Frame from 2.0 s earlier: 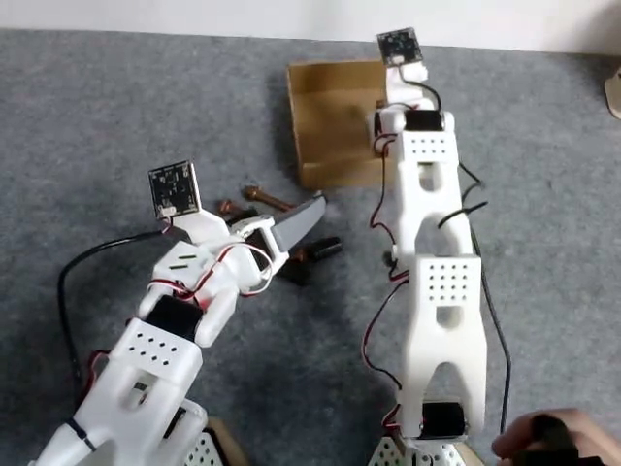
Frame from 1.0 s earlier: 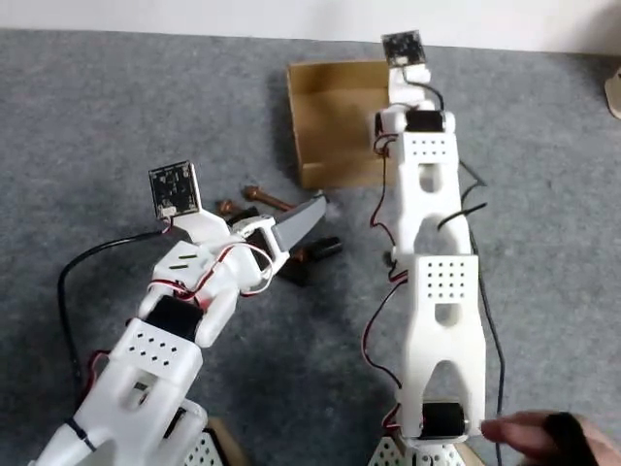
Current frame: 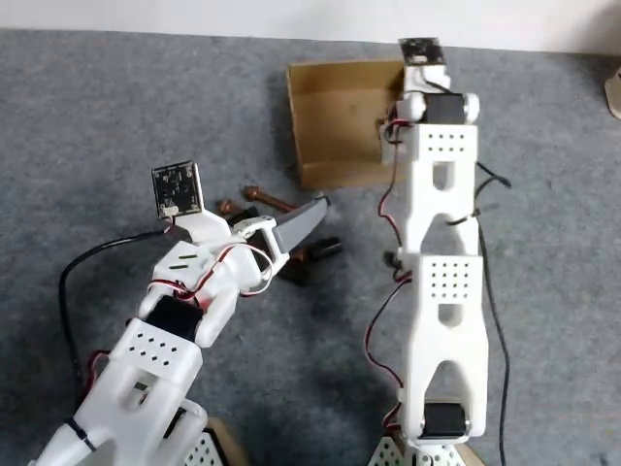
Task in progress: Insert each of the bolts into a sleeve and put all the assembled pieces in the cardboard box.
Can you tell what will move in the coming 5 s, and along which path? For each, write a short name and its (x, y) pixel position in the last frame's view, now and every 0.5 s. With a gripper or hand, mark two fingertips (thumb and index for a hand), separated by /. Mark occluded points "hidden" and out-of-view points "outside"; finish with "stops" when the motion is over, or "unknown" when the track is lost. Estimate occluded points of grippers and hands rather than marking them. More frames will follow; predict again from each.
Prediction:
left gripper: (321, 195)/(327, 199) (321, 195)/(327, 199) (289, 182)/(295, 185) (280, 192)/(286, 197) (217, 208)/(221, 214) (206, 243)/(208, 250) (210, 259)/(212, 273) (235, 238)/(237, 273) (267, 238)/(269, 276) (278, 238)/(279, 275) (284, 239)/(284, 272)
right gripper: (394, 138)/(417, 136) (417, 124)/(441, 124) (419, 135)/(442, 135) (439, 138)/(461, 138) (433, 183)/(455, 181) (424, 213)/(447, 211) (394, 249)/(415, 245) (374, 277)/(395, 268) (370, 277)/(392, 267) (367, 272)/(388, 263) (363, 266)/(385, 258)

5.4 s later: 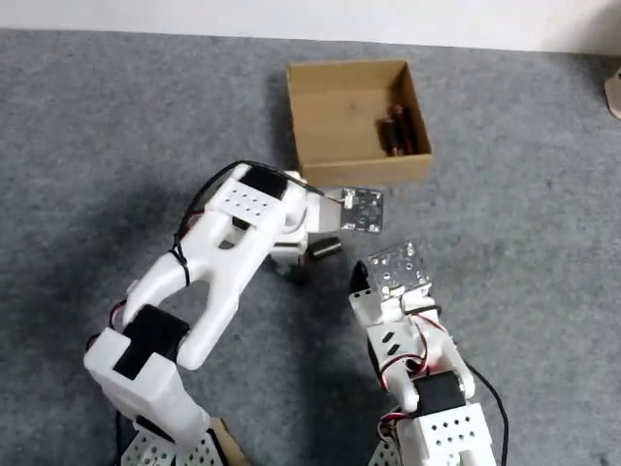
copper bolt: (274, 256) hidden hidden hidden hidden hidden hidden hidden (212, 274) (213, 273) (203, 270)
black sleeve: (290, 273) (290, 283) (289, 289) stops
left gripper: (289, 239)/(288, 270) (288, 242)/(288, 274) (288, 245)/(289, 274) (291, 247)/(292, 268) (294, 249)/(296, 262) (281, 243)/(286, 253) (257, 241)/(265, 249) (226, 247)/(237, 252) (212, 250)/(222, 253) (213, 249)/(223, 252) (202, 247)/(212, 250)
right gripper: (360, 261)/(382, 254) (360, 261)/(382, 254) (360, 261)/(382, 254) (360, 261)/(382, 254) (360, 261)/(382, 254) (360, 261)/(382, 254) (359, 267)/(381, 259) (356, 285)/(376, 276) (351, 304)/(370, 293) (346, 313)/(363, 299) (334, 305)/(346, 288)

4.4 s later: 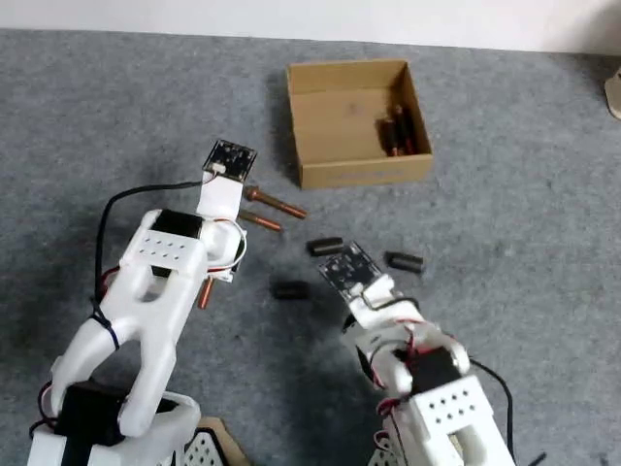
copper bolt: (213, 273) (213, 273) (164, 260) (115, 248) hidden hidden hidden hidden hidden hidden hidden
left gripper: (213, 249)/(223, 252) (213, 249)/(223, 252) (158, 238)/(169, 238) (104, 227)/(115, 224) outside outside outside outside outside outside outside
right gripper: (348, 315)/(366, 301) (337, 306)/(349, 289) (324, 304)/(332, 283) (311, 301)/(315, 276) (302, 303)/(304, 276) (294, 305)/(296, 277) (290, 303)/(290, 279) (288, 299)/(288, 280) (289, 292)/(291, 276) (296, 279)/(302, 265) (304, 265)/(313, 253)

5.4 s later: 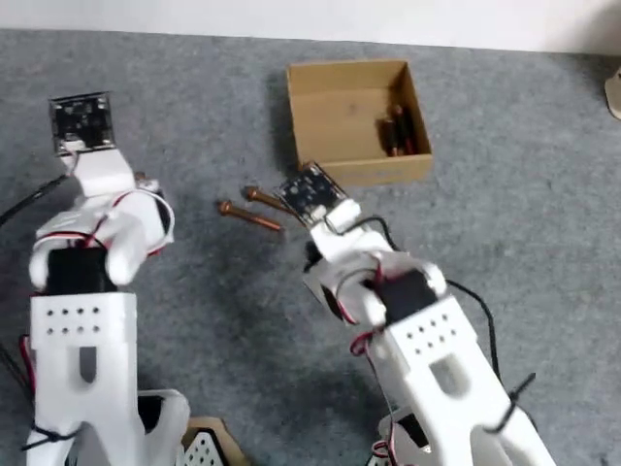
copper bolt: (144, 208) (187, 206) (231, 205) (261, 226) (277, 222) (288, 228) (301, 237) (312, 243) (314, 238) (312, 237) (305, 237)
black sleeve: (319, 256) (332, 267) (344, 278) (345, 277) (343, 279) (342, 277) (341, 273) (339, 265) (336, 266) (326, 277) (326, 275)
left gripper: (134, 181)/(147, 181) (179, 179)/(193, 181) (223, 178)/(238, 181) (255, 201)/(269, 205) (267, 195)/(282, 200) (275, 203)/(292, 206) (287, 213)/(303, 215) (297, 218)/(314, 221) (300, 213)/(318, 216) (298, 210)/(315, 213) (291, 210)/(309, 213)
right gripper: (310, 254)/(322, 244) (321, 264)/(335, 255) (333, 274)/(348, 266) (333, 272)/(350, 263) (330, 275)/(347, 266) (329, 273)/(347, 264) (327, 269)/(346, 260) (323, 262)/(344, 250) (320, 262)/(341, 248) (311, 270)/(332, 259) (311, 268)/(332, 257)

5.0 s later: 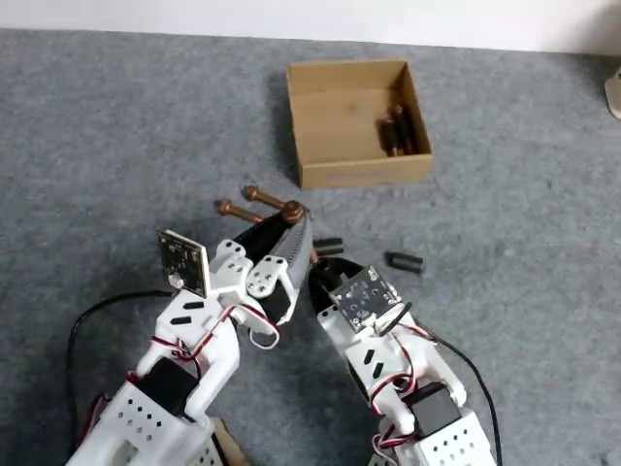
copper bolt: (305, 237) (306, 236) (304, 238) (303, 239) (303, 241) (305, 244) (309, 249) (314, 254) (320, 260) (326, 266) (334, 264)
black sleeve: (326, 275) (327, 275) (326, 276) (325, 276) (325, 277) (325, 279) (325, 282) (325, 269) (324, 269) (327, 268) (334, 265)
left gripper: (291, 210)/(309, 213) (290, 208)/(308, 210) (289, 211)/(307, 213) (289, 213)/(306, 216) (288, 216)/(306, 219) (288, 217)/(306, 220) (293, 226)/(310, 229) (302, 231)/(319, 234) (306, 234)/(330, 241) (305, 232)/(353, 253) (303, 233)/(360, 260)
right gripper: (311, 268)/(332, 257) (312, 268)/(333, 257) (312, 269)/(332, 258) (311, 270)/(331, 259) (310, 272)/(331, 260) (310, 273)/(331, 261) (311, 277)/(332, 266) (311, 265)/(337, 249) (311, 263)/(336, 247) (309, 255)/(335, 241) (317, 251)/(341, 239)

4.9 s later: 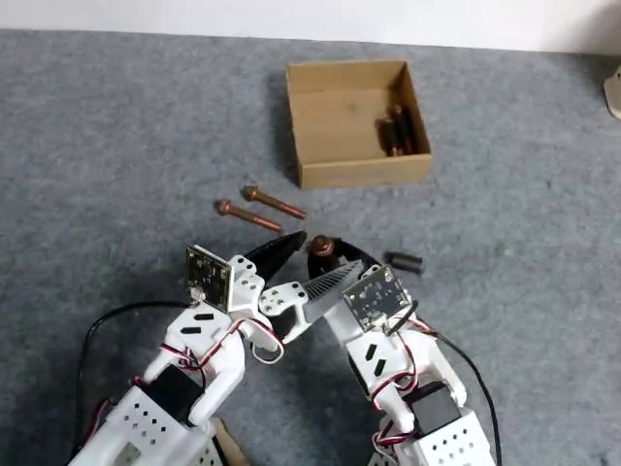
copper bolt: (329, 265) (352, 258) (359, 264) (365, 271) (366, 247) (369, 210) (372, 171) (380, 136) (384, 114) hidden hidden
black sleeve: (330, 266) (352, 259) (359, 266) (365, 272) (366, 249) hidden hidden hidden hidden hidden hidden
left gripper: (305, 233)/(362, 261) (297, 234)/(353, 253) (290, 230)/(324, 242) (284, 227)/(295, 230) (282, 226)/(289, 228) stops
right gripper: (311, 252)/(337, 240) (337, 248)/(359, 237) (343, 254)/(365, 245) (350, 261)/(371, 253) (349, 239)/(371, 231) (354, 203)/(375, 196) (362, 165)/(381, 159) (371, 132)/(389, 127) (375, 110)/(393, 106) (373, 113)/(390, 109) (369, 130)/(386, 126)
hand on the right: outside outside outside outside outside outside outside outside (519, 464)/(508, 459) (505, 464)/(492, 459) (481, 464)/(466, 458)

